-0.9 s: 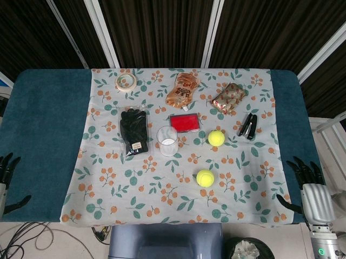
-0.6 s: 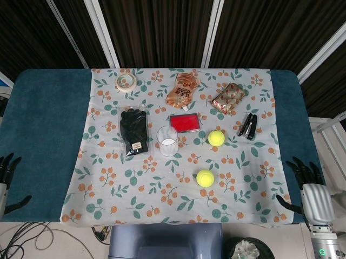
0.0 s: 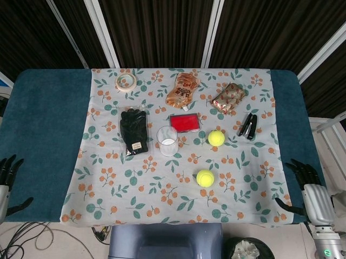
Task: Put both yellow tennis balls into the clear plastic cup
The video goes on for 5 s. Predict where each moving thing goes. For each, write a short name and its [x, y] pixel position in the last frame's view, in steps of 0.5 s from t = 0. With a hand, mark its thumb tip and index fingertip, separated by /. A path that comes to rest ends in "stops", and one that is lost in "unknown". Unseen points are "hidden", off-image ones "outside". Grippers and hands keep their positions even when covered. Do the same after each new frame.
yellow tennis ball: [216, 138] [216, 138] [216, 138] [216, 138] [216, 137] [216, 129] [208, 114] [182, 117] [172, 130] [170, 141] [169, 144]
left robot hand: [32, 198]/[23, 159] [31, 195]/[21, 157] [28, 193]/[17, 155] [26, 192]/[14, 154] [24, 192]/[12, 154] [23, 192]/[10, 154] [22, 192]/[7, 154] [20, 193]/[5, 154] [17, 192]/[1, 153] stops
right robot hand: [276, 199]/[286, 163] [250, 181]/[252, 148] [228, 160]/[226, 130] [217, 150]/[215, 121] [213, 148]/[212, 123] [213, 138]/[213, 118] [204, 124]/[203, 105] [180, 128]/[176, 108] [172, 144]/[165, 116] [179, 142]/[172, 105] [211, 153]/[204, 113]

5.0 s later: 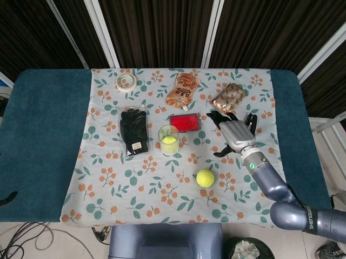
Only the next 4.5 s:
yellow tennis ball: [205, 178] [205, 178] [205, 178] [203, 176] [205, 147] [189, 123] [170, 132] [169, 137] stops
right robot hand: [214, 154]/[207, 114] [220, 189]/[210, 152] [207, 195]/[198, 167] [201, 186]/[196, 169] [202, 156]/[198, 139] [186, 133]/[182, 114] [170, 142]/[162, 120] [183, 153]/[172, 115] [225, 165]/[216, 126] [250, 173]/[243, 133]

